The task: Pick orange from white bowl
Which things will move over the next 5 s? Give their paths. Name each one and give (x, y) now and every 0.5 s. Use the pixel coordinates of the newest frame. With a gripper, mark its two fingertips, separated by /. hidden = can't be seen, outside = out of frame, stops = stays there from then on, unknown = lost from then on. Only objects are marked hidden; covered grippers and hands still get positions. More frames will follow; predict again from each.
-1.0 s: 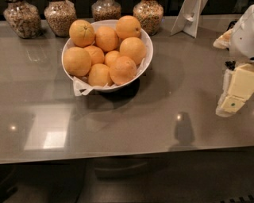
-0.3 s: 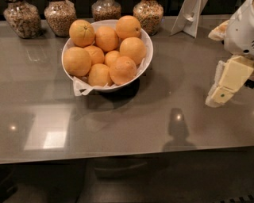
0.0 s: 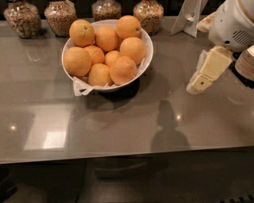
robot gripper: (192, 91)/(198, 27) (169, 75)/(183, 19) (152, 63)/(168, 12) (137, 51)/(153, 7) (123, 40)/(137, 4) (117, 34)/(130, 7) (114, 33)/(127, 10) (114, 37)/(127, 13) (114, 39)/(127, 15) (116, 39)/(128, 18) (118, 38)/(128, 20)

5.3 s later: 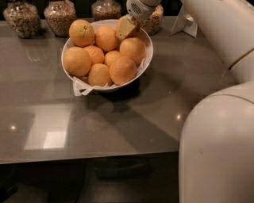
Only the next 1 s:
orange: (128, 27) (127, 25) (124, 20)
robot gripper: (119, 38)/(129, 21) (119, 35)/(128, 19) (116, 31)/(126, 14)

